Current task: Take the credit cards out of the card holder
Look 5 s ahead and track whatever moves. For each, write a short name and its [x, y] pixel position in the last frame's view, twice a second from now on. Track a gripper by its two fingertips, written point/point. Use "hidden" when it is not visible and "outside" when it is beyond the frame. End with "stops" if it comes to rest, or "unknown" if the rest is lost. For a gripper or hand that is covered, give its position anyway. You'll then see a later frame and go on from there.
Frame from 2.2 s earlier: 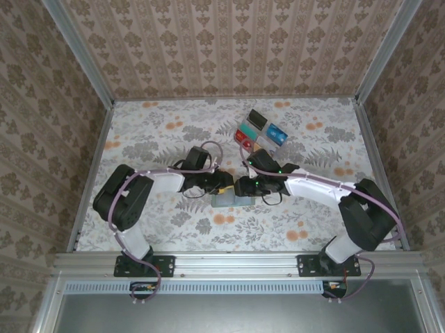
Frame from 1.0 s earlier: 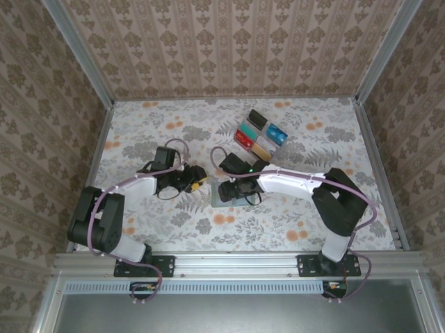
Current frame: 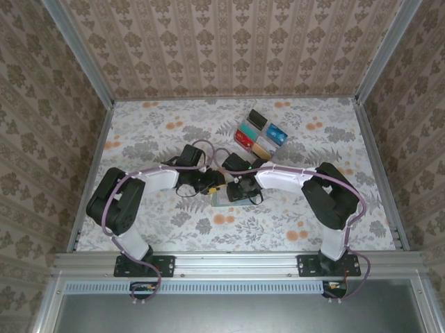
pale pink card with black stripe: hidden [225, 194] [226, 194] [227, 194] [227, 194] [227, 194] [227, 194] [227, 193] [232, 192] [242, 193] [243, 194]
robot's left gripper: [218, 189]/[224, 186] [222, 187]/[228, 184] [229, 187]/[235, 183] [244, 186]/[250, 182] [214, 177]/[220, 171] [204, 187]/[213, 179] [216, 188]/[223, 183] [221, 192]/[228, 187] [227, 191]/[234, 186] [240, 187]/[248, 182] [231, 190]/[237, 186]
robot's right gripper: [234, 198]/[244, 195] [236, 197]/[243, 195] [238, 196]/[247, 194] [254, 177]/[266, 175] [237, 186]/[251, 184] [232, 197]/[247, 192] [238, 196]/[247, 193] [238, 196]/[247, 193] [239, 194]/[250, 192] [261, 180]/[272, 180] [250, 193]/[254, 193]

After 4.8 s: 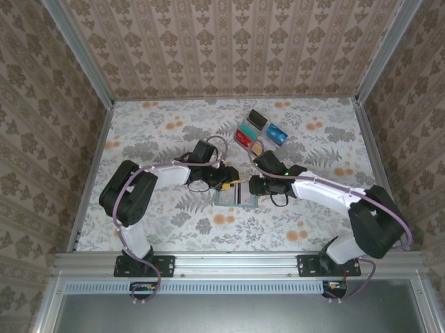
pale pink card with black stripe: [244, 194] [243, 194] [241, 194] [241, 193] [237, 190] [229, 186] [221, 169] [225, 157] [229, 148] [240, 146] [254, 144]
robot's left gripper: [233, 186]/[239, 182] [232, 188]/[238, 184] [233, 191]/[238, 187] [234, 189]/[237, 187] [236, 189]/[237, 189] [224, 181]/[224, 181] [215, 165]/[215, 165] [222, 147]/[222, 147] [222, 146]/[222, 146] [214, 155]/[218, 148] [185, 170]/[200, 158]
robot's right gripper: [253, 188]/[259, 188] [248, 194]/[251, 194] [245, 195]/[248, 195] [245, 194]/[249, 195] [245, 194]/[249, 194] [246, 194]/[249, 195] [237, 176]/[250, 178] [228, 153]/[235, 161] [232, 144]/[234, 148] [235, 148]/[235, 148] [257, 140]/[258, 140]

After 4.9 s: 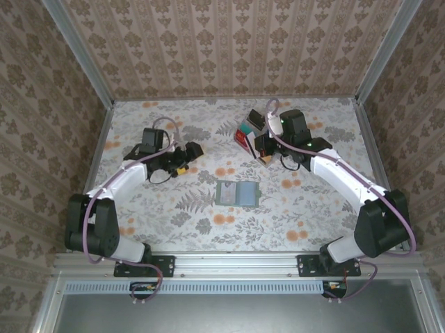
pale pink card with black stripe: [253, 144] [257, 144] [262, 144] stops
robot's left gripper: [188, 168]/[203, 155] [183, 171]/[199, 159] [184, 175]/[199, 162] [184, 176]/[199, 163] [185, 176]/[200, 164] [187, 178]/[203, 167] [201, 183]/[218, 176] [213, 189]/[220, 186] [217, 191]/[220, 190] [216, 193]/[218, 192] [216, 193]/[218, 193]
robot's right gripper: [255, 143]/[255, 143] [260, 142]/[260, 142] [265, 139]/[265, 139] [265, 142]/[265, 142] [264, 145]/[266, 143] [264, 138]/[272, 133] [251, 164]/[264, 164] [235, 190]/[243, 193] [233, 192]/[236, 193] stops

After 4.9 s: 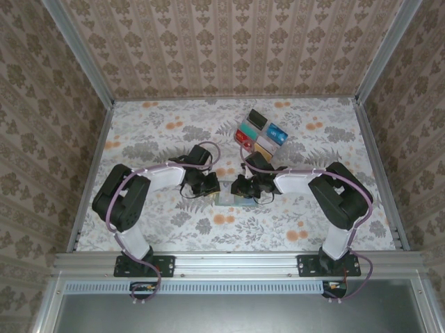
white patterned card: [227, 193] [229, 193] [231, 192] [233, 193] [234, 194] [234, 194] [236, 193] [242, 183] [251, 162] [255, 132] [262, 132]
robot's left gripper: [216, 193]/[218, 193] [216, 193]/[218, 193] [216, 193]/[218, 193] [218, 193]/[219, 192] [225, 187]/[227, 186] [224, 192]/[226, 192] [224, 193]/[226, 192] [222, 191]/[227, 189] [200, 170]/[213, 163] [174, 174]/[193, 164] [173, 171]/[192, 161]
robot's right gripper: [231, 194]/[234, 195] [230, 193]/[233, 194] [233, 191]/[233, 191] [241, 193]/[242, 193] [242, 195]/[242, 195] [239, 194]/[242, 196] [238, 193]/[238, 194] [252, 187]/[252, 187] [255, 163]/[256, 163] [259, 133]/[260, 133] [262, 131]/[262, 130]

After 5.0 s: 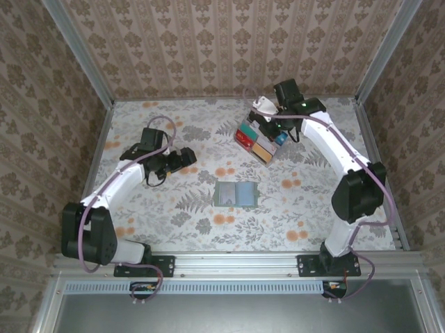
white patterned card: [262, 132] [264, 138] [265, 143] stops
robot's left gripper: [173, 171]/[192, 161] [174, 172]/[193, 162] [174, 174]/[194, 165] [175, 175]/[194, 165] [176, 175]/[195, 165] [176, 175]/[195, 166] [181, 178]/[201, 170] [204, 189]/[219, 182] [194, 185]/[208, 176] [205, 188]/[214, 183] [218, 197]/[223, 194]
robot's right gripper: [262, 130]/[262, 130] [265, 139]/[265, 139] [266, 143]/[267, 142] [269, 144]/[269, 144] [267, 144]/[268, 144] [264, 139]/[270, 134] [264, 145]/[277, 141] [241, 184]/[255, 182] [234, 196]/[248, 193] [237, 197]/[248, 195] [238, 197]/[248, 195]

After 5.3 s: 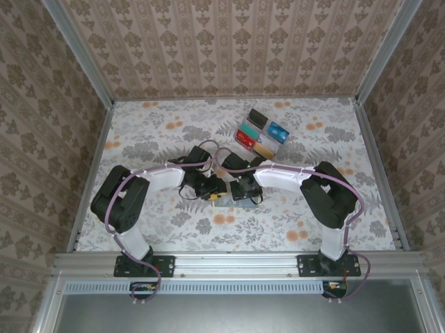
white card with black stripe: [227, 194] [227, 194] [227, 194] [228, 194] [232, 192] [242, 193] [246, 193] [246, 193] [245, 192] [244, 192] [234, 182]
robot's left gripper: [219, 197]/[225, 195] [218, 198]/[224, 195] [220, 197]/[225, 195] [221, 194]/[225, 192] [227, 191]/[231, 189] [239, 191]/[244, 188] [236, 188]/[242, 185] [233, 191]/[238, 188] [234, 193]/[238, 190] [237, 191]/[238, 190] [227, 184]/[227, 184]
robot's right gripper: [238, 197]/[248, 195] [238, 197]/[248, 195] [239, 197]/[248, 195] [239, 197]/[248, 195] [240, 194]/[249, 193] [254, 183]/[264, 184] [249, 182]/[257, 183] [249, 192]/[254, 192] stops

